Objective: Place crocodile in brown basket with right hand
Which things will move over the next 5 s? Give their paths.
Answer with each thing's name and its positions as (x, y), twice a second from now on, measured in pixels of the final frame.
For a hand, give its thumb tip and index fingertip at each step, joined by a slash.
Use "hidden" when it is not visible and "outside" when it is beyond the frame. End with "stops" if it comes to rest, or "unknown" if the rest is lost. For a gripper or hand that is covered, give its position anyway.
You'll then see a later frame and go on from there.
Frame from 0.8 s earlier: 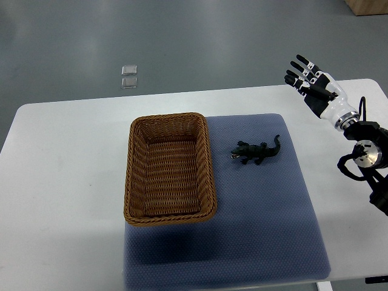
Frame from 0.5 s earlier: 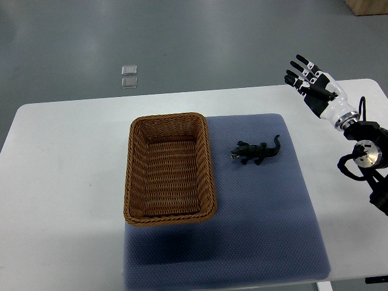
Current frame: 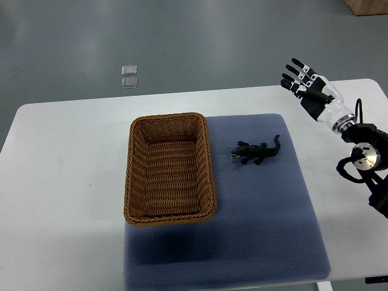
white and black robot hand: (283, 82)/(293, 59) (281, 85)/(291, 62) (279, 89)/(286, 63) (275, 96)/(278, 63) (272, 102)/(270, 62) (271, 134)/(246, 96) (275, 151)/(237, 125) (270, 157)/(231, 136) (268, 161)/(228, 143) (266, 165)/(226, 150) (267, 163)/(228, 148)

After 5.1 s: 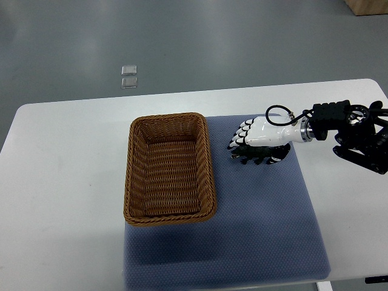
toy crocodile: (256, 152) (256, 152) (258, 152) (257, 138) (253, 127) (236, 124) (190, 144) (159, 161) (155, 169) stops
white and black robot hand: (267, 162)/(228, 148) (268, 161)/(232, 146) (269, 159)/(237, 150) (267, 143)/(242, 134) (263, 131)/(240, 123) (247, 127)/(223, 119) (201, 145)/(174, 139) (177, 160)/(141, 152) (185, 156)/(139, 134) (210, 113)/(188, 71) (244, 98)/(247, 59)

